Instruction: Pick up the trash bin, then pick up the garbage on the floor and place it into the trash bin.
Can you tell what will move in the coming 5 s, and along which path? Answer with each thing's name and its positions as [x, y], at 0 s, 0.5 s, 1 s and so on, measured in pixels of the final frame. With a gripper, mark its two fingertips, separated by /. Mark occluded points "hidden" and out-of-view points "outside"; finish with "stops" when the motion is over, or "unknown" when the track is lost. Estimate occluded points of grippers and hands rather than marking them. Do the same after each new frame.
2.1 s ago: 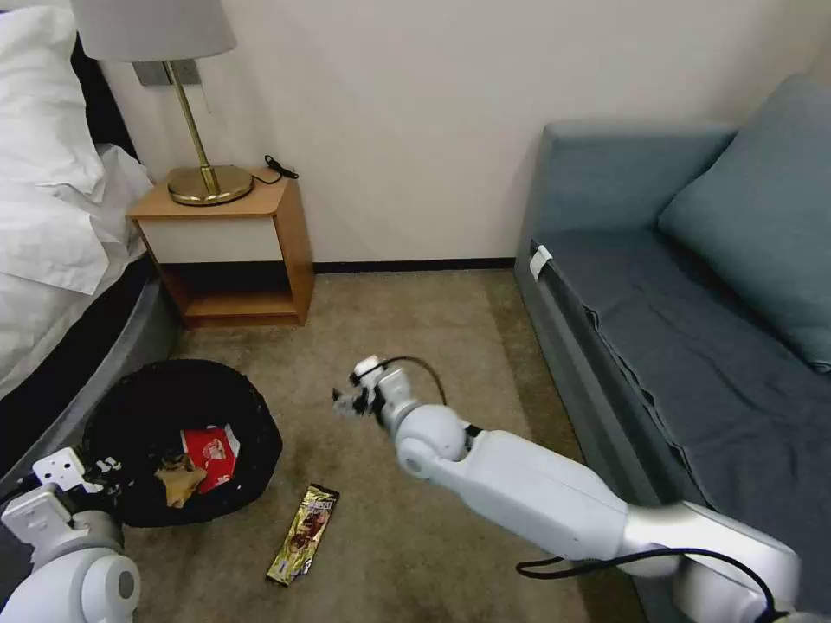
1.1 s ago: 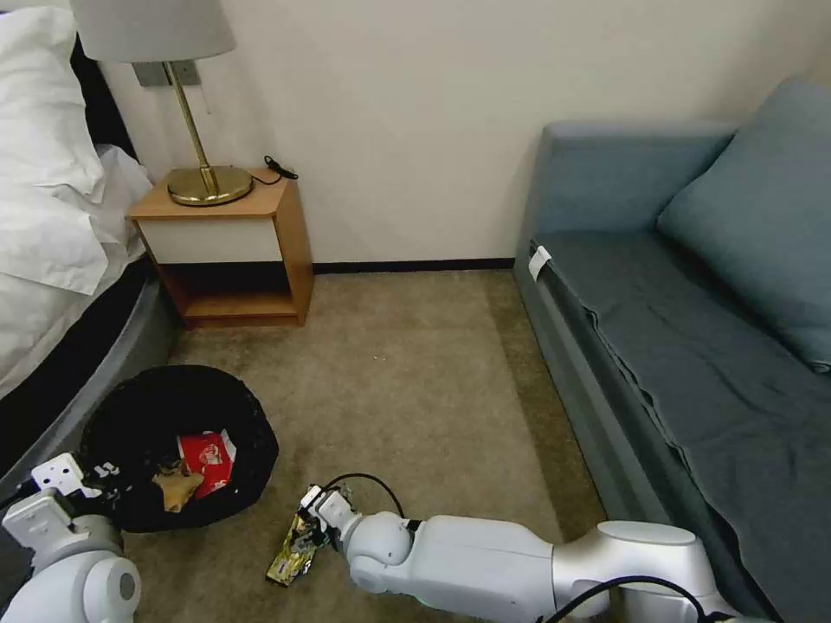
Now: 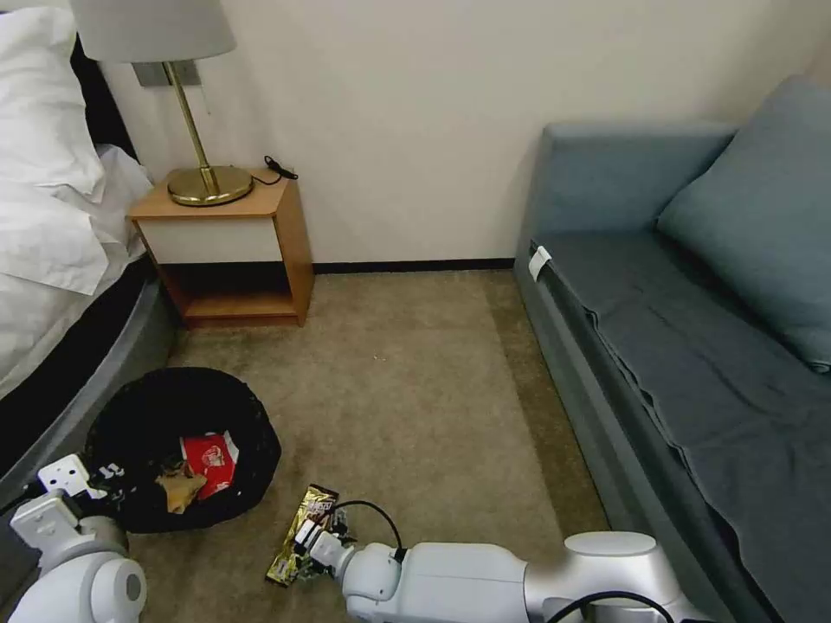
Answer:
robot's right gripper: [329, 512]/[300, 559] [331, 516]/[304, 563] [333, 509]/[311, 557] [328, 493]/[311, 541] [309, 495]/[298, 546] [325, 486]/[320, 535] [325, 490]/[323, 539] [330, 492]/[328, 541] [323, 493]/[319, 542] [312, 494]/[307, 544] [308, 507]/[305, 537]

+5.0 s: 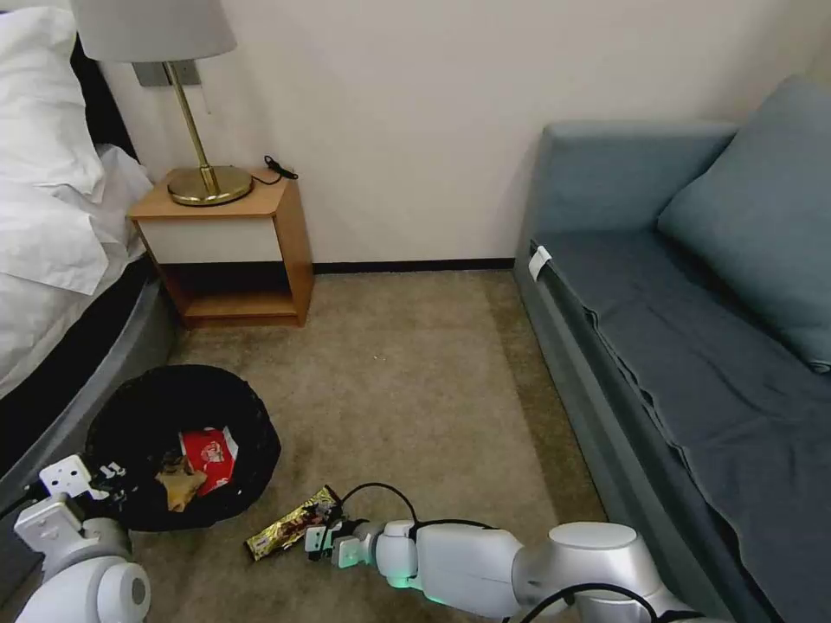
trash bin with black liner: [182, 448] [180, 448] [180, 447] [185, 446] [192, 447] [199, 442] [201, 439] [234, 467] [234, 488] [234, 496] [234, 496]
gold snack wrapper: [293, 524] [292, 520] [314, 471] [325, 386] [224, 347] [180, 400] [187, 432] [239, 471] [239, 490] [238, 498] [238, 498]
robot's left gripper: [101, 459]/[103, 458] [98, 460]/[100, 459] [96, 458]/[98, 457] [100, 455]/[103, 454] [113, 456]/[115, 455] [120, 452]/[122, 451] [125, 450]/[127, 449] [167, 497]/[169, 495] [165, 515]/[172, 508] [132, 486]/[172, 459] [154, 405]/[223, 402]
robot's right gripper: [308, 507]/[305, 537] [305, 525]/[304, 529] [321, 491]/[321, 492] [358, 394]/[358, 394] [269, 339]/[269, 340] [198, 431]/[198, 431] [226, 404]/[208, 424] [248, 332]/[197, 379] [269, 330]/[212, 377] [286, 329]/[230, 373] [454, 259]/[394, 277]

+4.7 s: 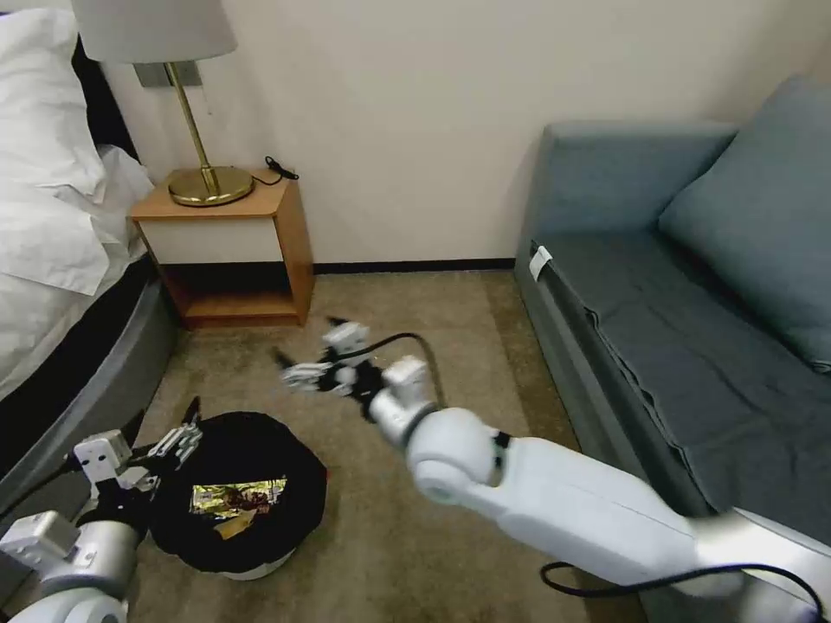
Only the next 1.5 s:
robot's left gripper: [143, 419]/[202, 404] [158, 400]/[228, 400] [164, 399]/[236, 400] [151, 407]/[227, 402]
robot's right gripper: [339, 318]/[283, 349] [548, 243]/[479, 254] [631, 305]/[551, 301] [615, 341]/[538, 334]

